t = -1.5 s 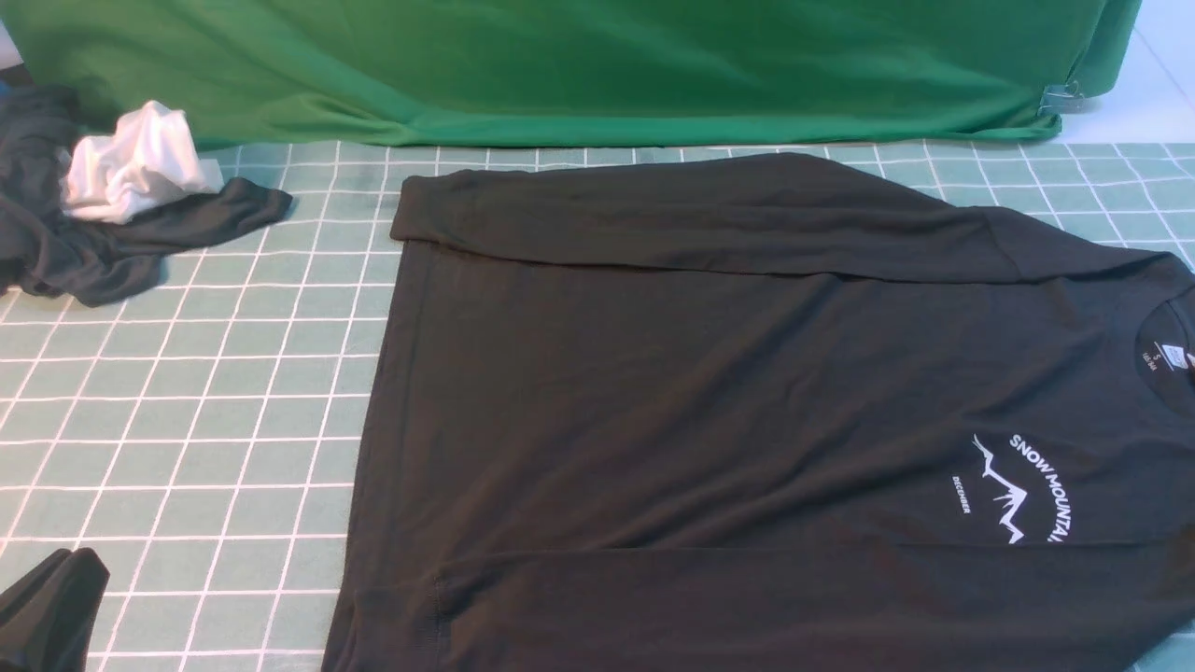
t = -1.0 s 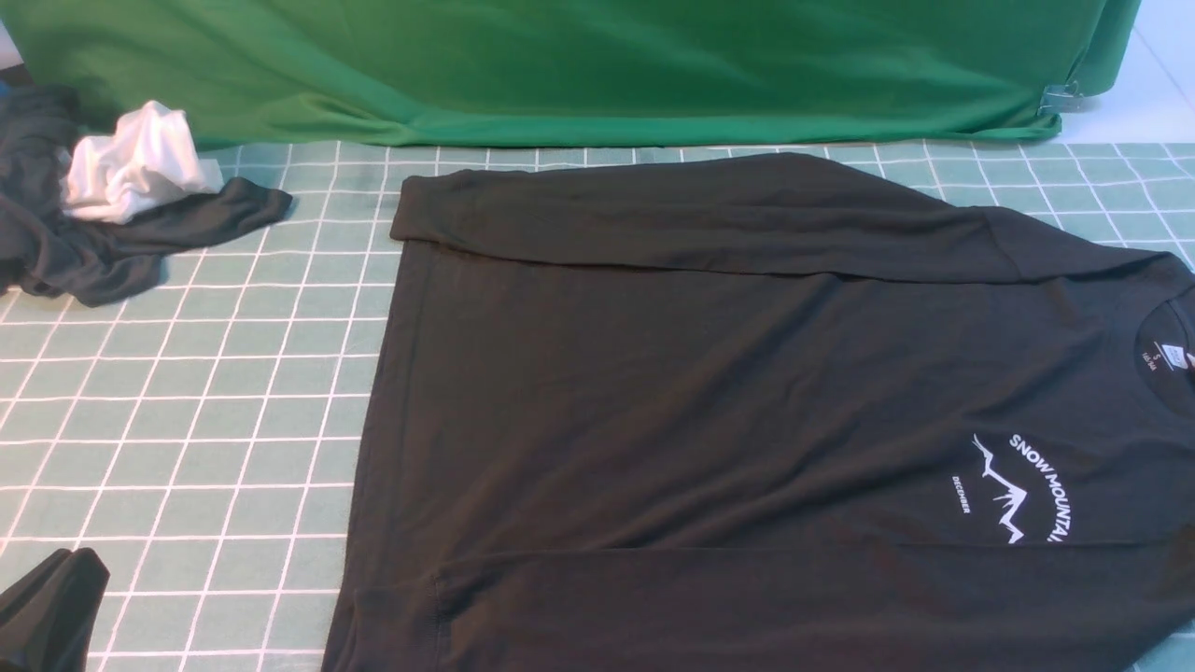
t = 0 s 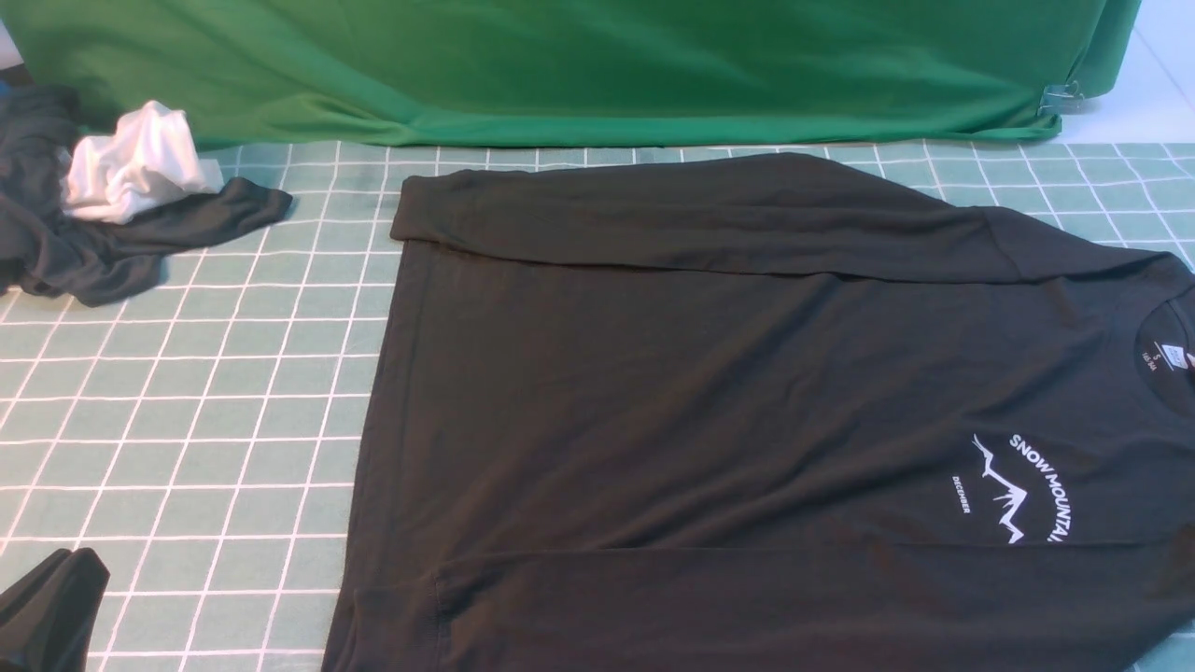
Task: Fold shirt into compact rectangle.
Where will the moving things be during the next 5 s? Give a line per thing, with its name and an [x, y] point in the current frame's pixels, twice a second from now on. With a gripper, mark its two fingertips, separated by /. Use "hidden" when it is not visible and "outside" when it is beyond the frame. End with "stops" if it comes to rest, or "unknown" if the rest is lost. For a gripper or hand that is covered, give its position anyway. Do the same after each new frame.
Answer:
robot's left gripper: [73, 571]/[76, 571] [69, 568]/[73, 569] [81, 532]/[81, 531] outside [338, 644]/[340, 643] [362, 591]/[388, 588] [348, 614]/[415, 605] [381, 608]/[418, 602] [383, 601]/[423, 597] [371, 593]/[411, 592] [395, 602]/[398, 602]

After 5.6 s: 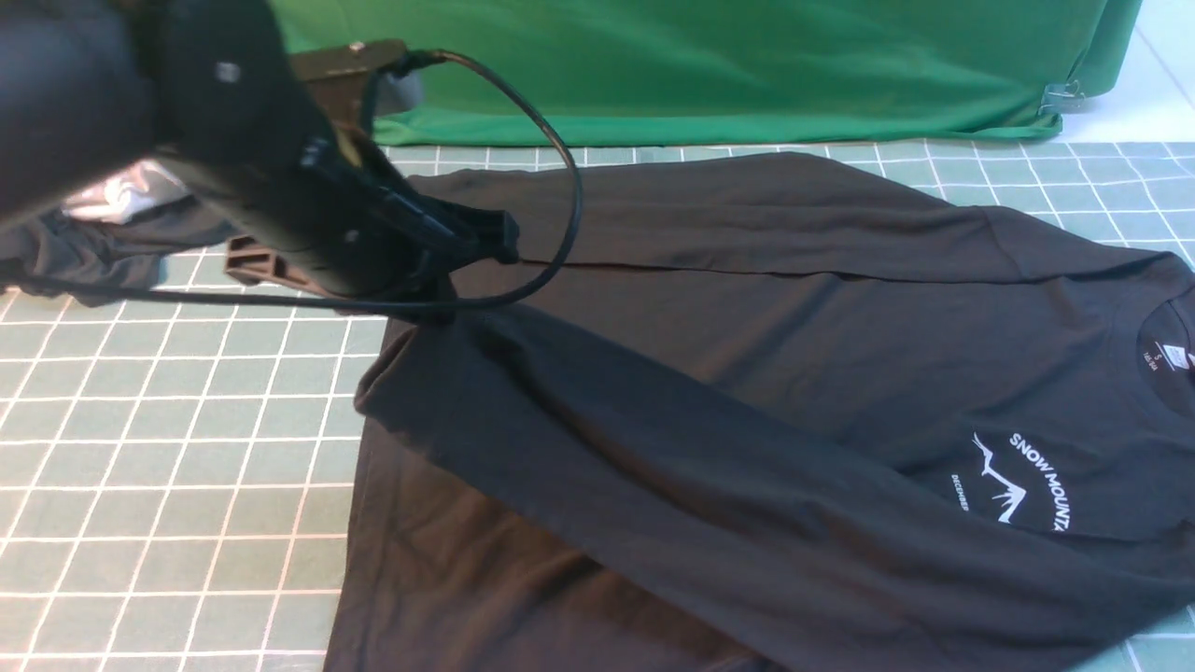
robot's left gripper: [432, 308]/[433, 308] [425, 337]/[431, 336] [362, 163]/[423, 139] [399, 219]/[438, 203] [423, 218]/[428, 216] [409, 106]/[411, 106] [446, 225]/[448, 224] [386, 444]/[388, 443] [467, 416]/[491, 407] [452, 415]/[508, 395] [464, 417]/[501, 402]

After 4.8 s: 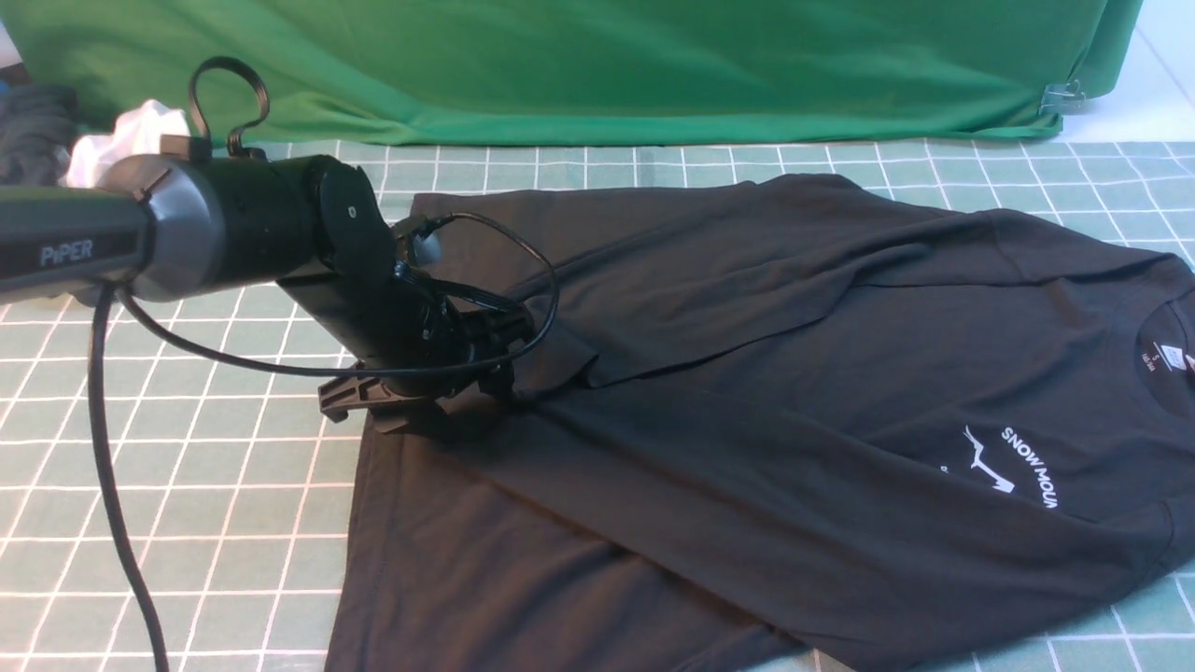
robot's left gripper: [453, 430]/[508, 409] [479, 385]/[481, 385] [418, 399]/[421, 399] [395, 417]/[398, 417] [378, 459]/[383, 459] [277, 465]/[356, 465] outside outside outside outside [314, 640]/[316, 640]
robot's right gripper: outside outside outside outside outside outside outside outside outside outside [958, 658]/[998, 582]

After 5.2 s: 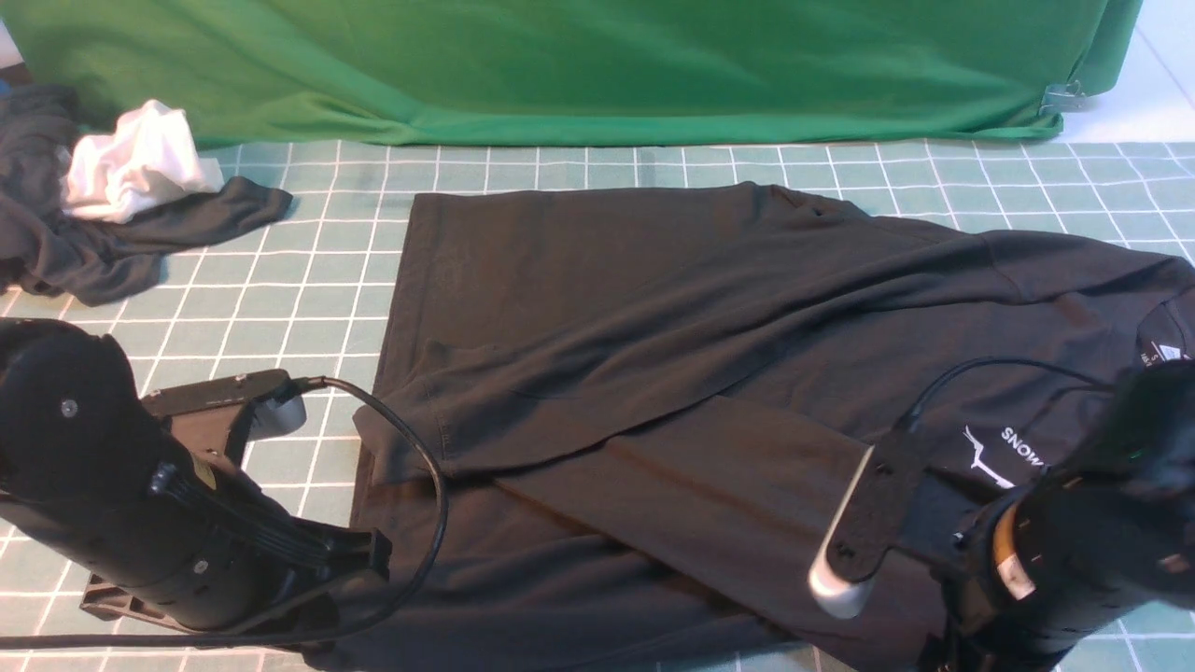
black long-sleeve shirt: [758, 435] [759, 435] [763, 443] [768, 468] [762, 420] [761, 367] [756, 351] [756, 351] [757, 350] [761, 344] [769, 335]
robot's left gripper: [316, 631]/[318, 631] [316, 630]/[318, 630] [299, 646]/[301, 646] [279, 670]/[281, 670] [376, 385]/[378, 385] [381, 247]/[382, 247] [391, 215]/[393, 214] [338, 162]/[385, 146] [333, 178]/[387, 164] [334, 177]/[388, 163] [347, 196]/[400, 184]
robot's right gripper: outside/[977, 600] [966, 666]/[983, 599] [1010, 661]/[1012, 654] outside [982, 420]/[987, 416] [918, 261]/[922, 258] [873, 241]/[910, 219] [898, 210]/[910, 205] [803, 272]/[836, 255] [816, 222]/[819, 221] [835, 200]/[842, 198]

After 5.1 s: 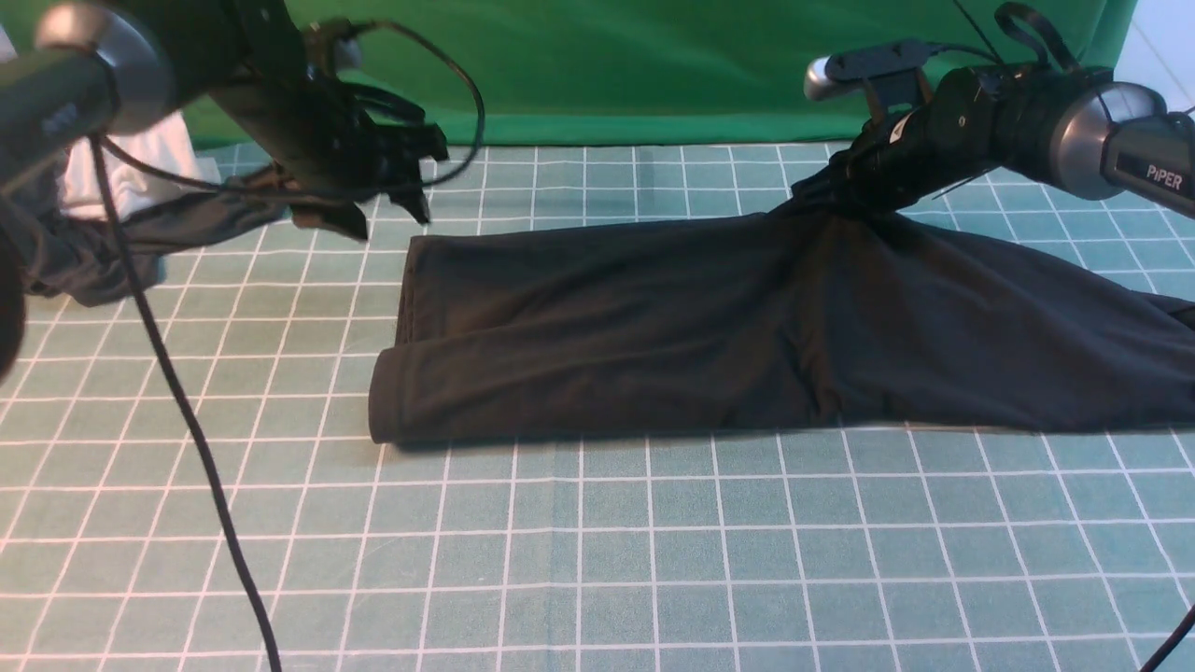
black long-sleeve shirt: [771, 332] [771, 330] [764, 327] [758, 325] [758, 327] [758, 327] [760, 327] [766, 330] [782, 345] [816, 451] [843, 525]
robot's left gripper: [369, 226]/[420, 213] [425, 261]/[451, 255] [413, 200]/[414, 200] [371, 180]/[411, 171] [366, 156]/[431, 137] [372, 191]/[438, 171] [352, 220]/[401, 205] [344, 427]/[408, 413] [418, 440]/[432, 436] [481, 593]/[483, 593] [433, 640]/[488, 653]
robot's right gripper: [831, 200]/[847, 196] [863, 92]/[904, 80] [988, 61]/[1022, 48] outside outside [1190, 369]/outside outside outside outside outside outside

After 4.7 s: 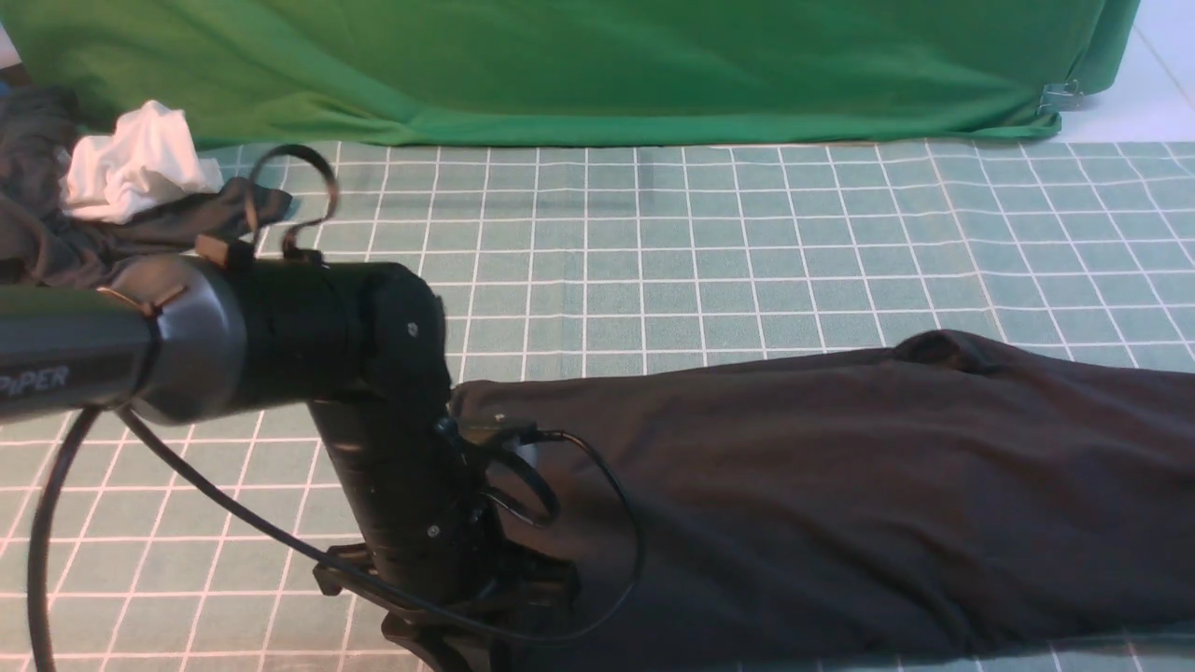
black long-sleeve shirt: [831, 513] [851, 532] [858, 532] [811, 529] [777, 526] stops
robot's left gripper: outside [444, 551]/[523, 571] [436, 304]/[472, 309] [366, 262]/[368, 262] [369, 260]/[370, 260] [370, 257]/[372, 257] [370, 254]/[372, 254] [375, 239]/[376, 239] [375, 239]/[376, 239] [375, 239]/[376, 239] [374, 220]/[376, 220]
robot's right gripper: outside outside outside [1006, 232]/[1013, 232] [598, 430]/[605, 428] [532, 460]/[610, 435] [993, 176]/[997, 174] outside outside outside outside

